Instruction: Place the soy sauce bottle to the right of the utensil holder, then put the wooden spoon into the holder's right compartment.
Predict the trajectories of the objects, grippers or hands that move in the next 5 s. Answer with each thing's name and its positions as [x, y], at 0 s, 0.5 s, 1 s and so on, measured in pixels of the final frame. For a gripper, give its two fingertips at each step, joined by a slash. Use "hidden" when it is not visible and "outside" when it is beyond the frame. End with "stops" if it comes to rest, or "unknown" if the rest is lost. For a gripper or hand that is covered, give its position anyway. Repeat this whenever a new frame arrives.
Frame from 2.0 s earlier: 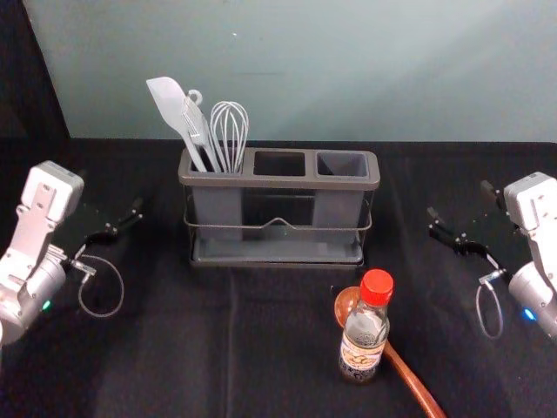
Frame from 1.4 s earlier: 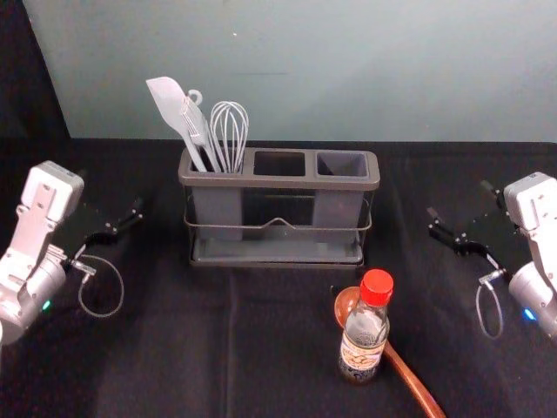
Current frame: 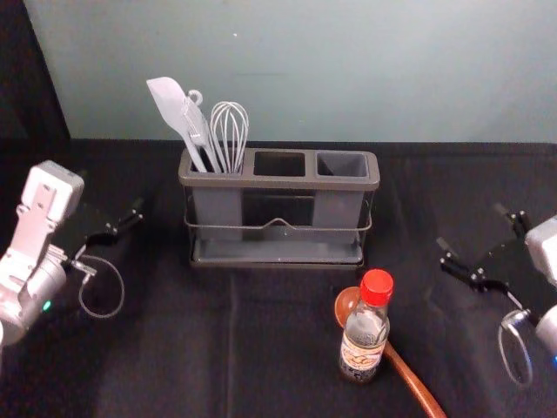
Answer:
soy sauce bottle with red cap: [366, 329] [366, 329] [366, 329] [366, 329] [366, 329] [365, 328] [370, 315] [406, 281] [439, 246] [418, 222] [406, 210]
robot's right gripper: [446, 245]/[499, 212] [446, 286]/[500, 247] [408, 323]/[456, 277] [359, 317]/[405, 269] [341, 311]/[392, 267] [350, 296]/[382, 270] [363, 274]/[383, 258] [409, 239]/[431, 224] [450, 200]/[471, 190] [420, 180]/[440, 171] [410, 168]/[429, 160]

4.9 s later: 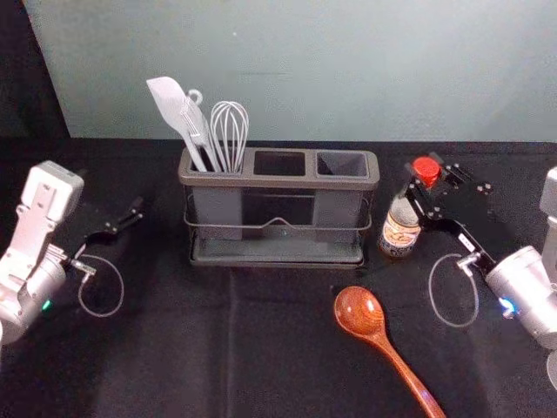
soy sauce bottle with red cap: [406, 210] [403, 210] [400, 210] [396, 210] stops
robot's right gripper: [411, 170]/[431, 161] [403, 169]/[422, 160] [400, 171]/[419, 163] [404, 162]/[446, 142] [409, 170]/[466, 142] [369, 225]/[423, 191] [337, 261]/[388, 228] [338, 260]/[390, 227] [338, 262]/[390, 229] [336, 314]/[385, 279] [348, 328]/[396, 298]

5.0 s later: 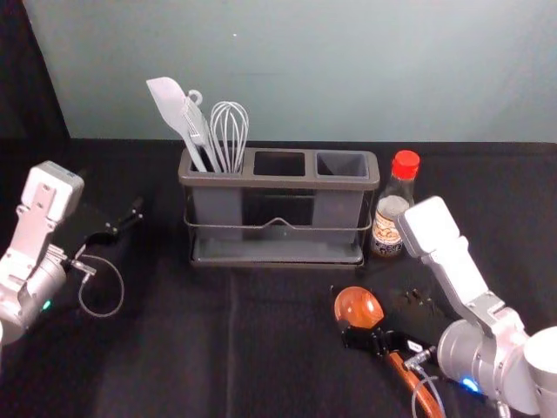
wooden spoon: [386, 347] [386, 348] [386, 348] [386, 348] [386, 348] [386, 348] [386, 348] [388, 347] [394, 332] [398, 298] [410, 283]
robot's right gripper: [348, 328]/[396, 298] [343, 332]/[391, 303] [338, 332]/[384, 303] [336, 332]/[383, 304] [339, 330]/[385, 302] [336, 327]/[382, 299] [334, 326]/[378, 298] [340, 325]/[378, 301] [341, 305]/[382, 277] [344, 264]/[390, 229] [372, 235]/[428, 200]

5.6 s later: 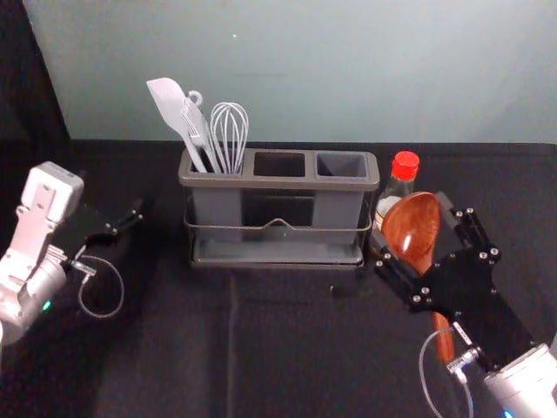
wooden spoon: [425, 266] [414, 232] [404, 198] [367, 137] [345, 104] [342, 82] [350, 74] [349, 91] [346, 112] [342, 133] [340, 141]
robot's right gripper: [379, 233]/[436, 200] [378, 233]/[436, 200] [364, 174]/[421, 138] [318, 114]/[371, 69] [300, 81]/[352, 36] [303, 54]/[357, 13] [321, 38]/[379, 9] [323, 58]/[376, 34] [321, 80]/[371, 57] [318, 97]/[367, 75] [317, 105]/[365, 83]

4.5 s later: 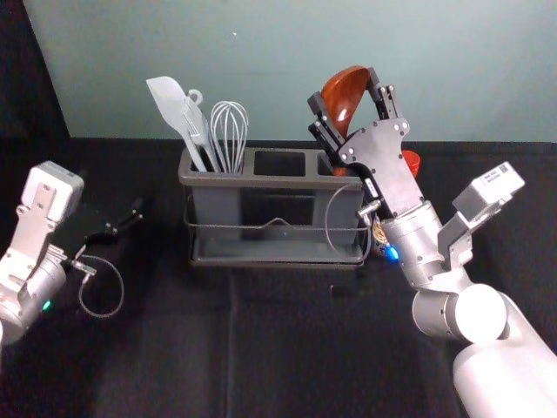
wooden spoon: [342, 133] [340, 141] [339, 152] [334, 166] [330, 174] stops
robot's right gripper: [318, 97]/[367, 75] [317, 105]/[365, 83] [317, 109]/[364, 87] [326, 95]/[385, 70] [342, 70]/[406, 43] [368, 57]/[440, 21] [452, 51]/[527, 21] [470, 129]/[533, 105] [453, 175]/[508, 150] [447, 177]/[500, 153] [448, 177]/[501, 152]

